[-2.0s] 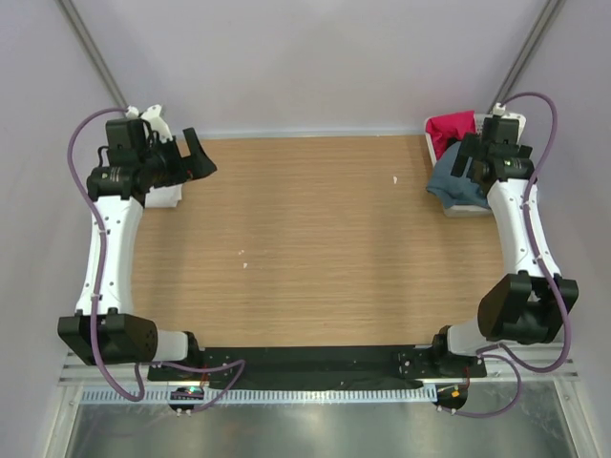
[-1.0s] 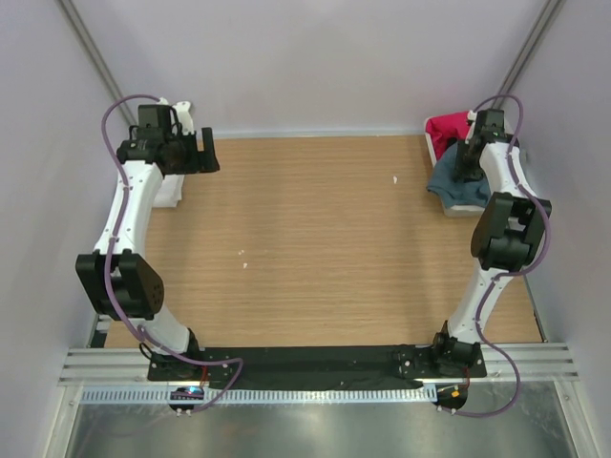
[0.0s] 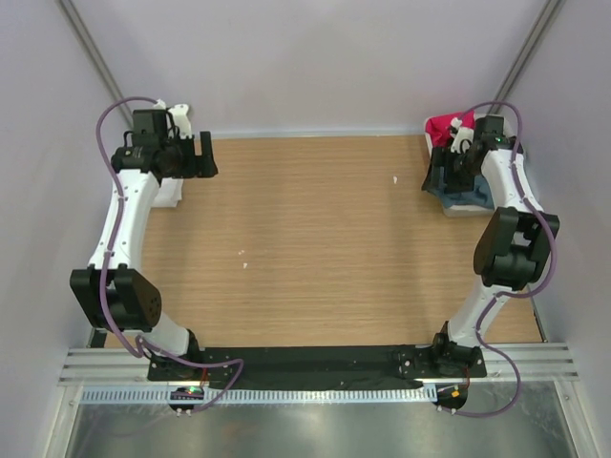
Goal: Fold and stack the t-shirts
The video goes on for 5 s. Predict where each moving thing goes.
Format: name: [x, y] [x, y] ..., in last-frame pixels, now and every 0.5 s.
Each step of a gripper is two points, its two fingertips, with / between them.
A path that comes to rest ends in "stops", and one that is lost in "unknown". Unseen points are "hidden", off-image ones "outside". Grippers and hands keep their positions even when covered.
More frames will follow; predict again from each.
blue-grey t-shirt: [464, 178] [463, 178] [467, 175] [465, 171] [459, 174] [455, 176] [454, 176] stops
robot's left gripper: [187, 171]/[217, 170] [185, 177]/[215, 176] [187, 170]/[216, 169] [179, 165]/[209, 163] [177, 170]/[208, 169] [178, 181]/[209, 180] stops
robot's right gripper: [424, 189]/[444, 192] [434, 186]/[438, 186] [446, 177]/[446, 177] [376, 106]/[376, 106] [379, 156]/[401, 133] [393, 188]/[409, 165] [408, 178]/[409, 176] [384, 151]/[384, 151] [344, 118]/[366, 92] [396, 205]/[409, 179] [403, 206]/[414, 181]

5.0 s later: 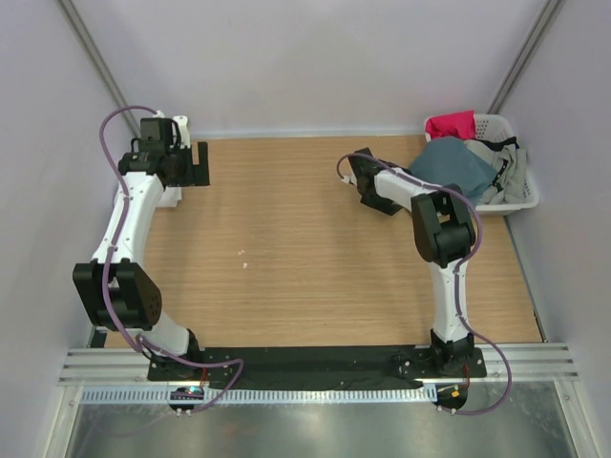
blue-grey t-shirt: [450, 176] [447, 174] [395, 155] [277, 165] [323, 210] [323, 210] [324, 209] [325, 204] [330, 192] [317, 224] [318, 223]
robot's left gripper: [175, 181]/[207, 180] [175, 181]/[207, 180] [176, 182]/[208, 181] [178, 179]/[209, 178] [199, 187]/[228, 189] [253, 221]/[277, 227] [273, 220]/[275, 221] [243, 176]/[244, 176] [230, 158]/[231, 158] [217, 152]/[240, 164] [219, 177]/[248, 194]
robot's right gripper: [402, 205]/[412, 180] [421, 183]/[421, 183] [356, 137]/[356, 137] [339, 126]/[339, 126] [378, 185]/[378, 185] [379, 184]/[379, 184] [384, 183]/[384, 183] [390, 167]/[390, 167] [409, 147]/[409, 147] [375, 171]/[379, 169] [376, 203]/[395, 186]

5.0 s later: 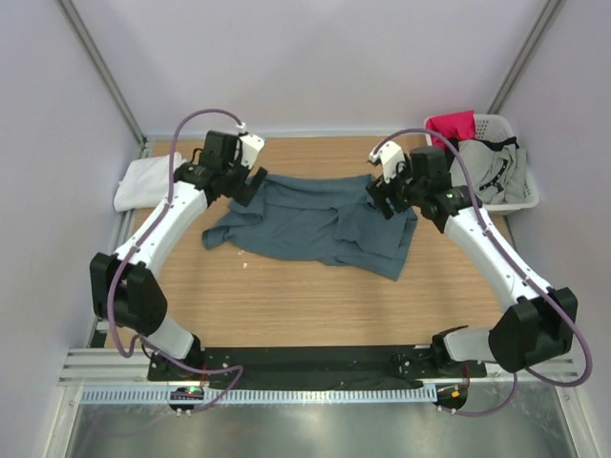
blue-grey t-shirt: [318, 223] [318, 223] [318, 223] [318, 223] [318, 223] [318, 222] [318, 222] [318, 222] [313, 215] [301, 200] [313, 191]
robot's left gripper: [219, 177]/[248, 194] [225, 184]/[254, 197] [225, 184]/[253, 197] [224, 183]/[253, 196] [220, 181]/[249, 193] [206, 198]/[228, 206] [219, 196]/[236, 199] [234, 208]/[235, 208] [212, 147]/[212, 148] [199, 146]/[199, 146] [170, 129]/[170, 129]
robot's right gripper: [376, 204]/[395, 186] [378, 251]/[391, 236] [384, 257]/[394, 245] [389, 254]/[393, 249] [389, 234]/[390, 234] [389, 222]/[389, 221] [389, 219]/[389, 219] [389, 218]/[390, 218] [406, 166]/[406, 166] [419, 122]/[419, 122] [468, 80]/[468, 80]

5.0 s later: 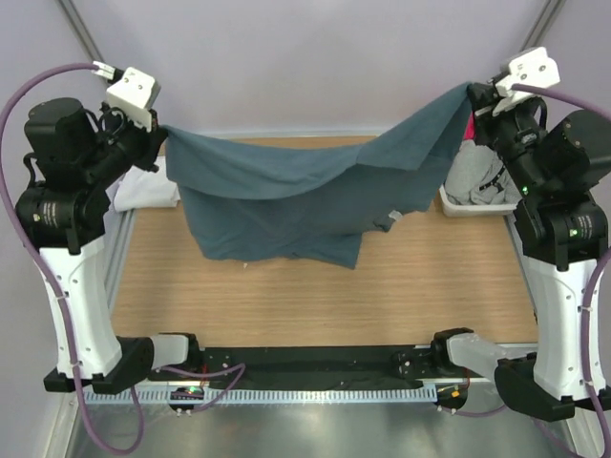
blue-grey t-shirt: [313, 189] [315, 244] [315, 244] [315, 244] [315, 244] [315, 244] [315, 244] [315, 244] [315, 244] [318, 216] [334, 202]
robot's left gripper: [169, 129]/[170, 129] [223, 180]/[223, 180] [225, 172]/[241, 175] [218, 207]/[227, 204] [220, 208]/[227, 205] [221, 215]/[227, 213] [222, 214]/[227, 212] [226, 214]/[230, 212] [226, 210]/[226, 210] [197, 138]/[197, 138] [175, 136]/[175, 136]
robot's right gripper: [468, 84]/[468, 83] [400, 137]/[400, 137] [392, 151]/[392, 151] [394, 151]/[394, 151] [394, 156]/[394, 156] [394, 156]/[395, 156] [395, 156]/[395, 156] [395, 157]/[395, 156] [399, 155]/[400, 155] [447, 105]/[448, 105] [493, 105]/[493, 105]

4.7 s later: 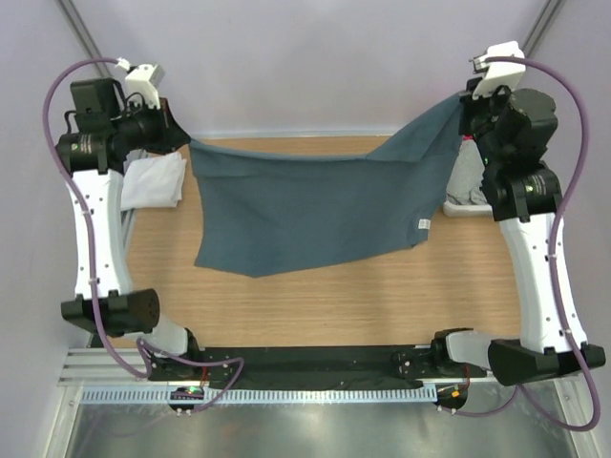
blue-grey t-shirt: [320, 198] [347, 205] [345, 229] [320, 238] [313, 209] [318, 174] [353, 170] [336, 215] [337, 160] [340, 114] [344, 177]
robot's left gripper: [189, 137]/[189, 137] [168, 150]/[168, 150] [131, 145]/[131, 145] [182, 143]/[182, 143] [223, 138]/[223, 138] [220, 102]/[220, 102] [161, 125]/[162, 125] [139, 99]/[139, 99] [163, 56]/[163, 57] [109, 60]/[109, 60] [80, 61]/[80, 61]
robot's right gripper: [468, 93]/[468, 93] [529, 121]/[530, 121] [602, 114]/[603, 114] [450, 88]/[451, 88] [416, 104]/[417, 104] [436, 81]/[436, 81] [536, 90]/[537, 90] [553, 49]/[554, 49] [487, 24]/[488, 23] [585, 5]/[586, 5] outside

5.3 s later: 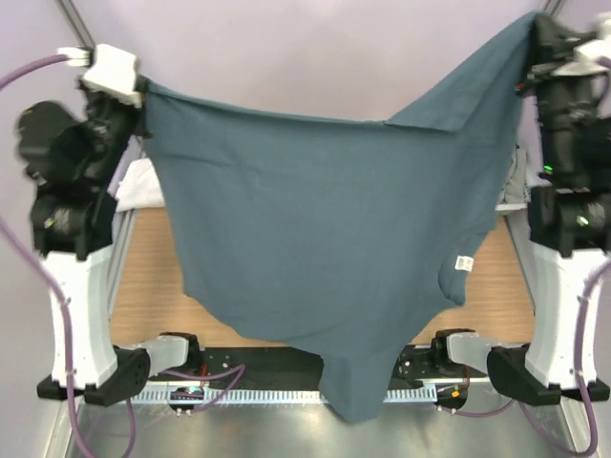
blue-grey t-shirt: [334, 219] [323, 268] [323, 251] [320, 231] [320, 231] [320, 235] [322, 252] stops
robot's left gripper: [149, 77]/[149, 77] [226, 173]/[226, 173] [236, 155]/[236, 155] [219, 148]/[219, 149] [218, 150]/[218, 150] [209, 161]/[209, 162] [208, 193]/[208, 193] [212, 213]/[212, 213] [207, 223]/[215, 226] [215, 219]/[226, 222] [221, 223]/[232, 225]
robot's right gripper: [534, 13]/[535, 13] [413, 145]/[413, 145] [398, 122]/[399, 122] [399, 112]/[399, 111] [400, 122]/[400, 122] [412, 123]/[412, 123] [412, 169]/[412, 169] [402, 199]/[403, 199] [401, 205]/[402, 205] [399, 197]/[415, 189] [378, 231]/[387, 225]

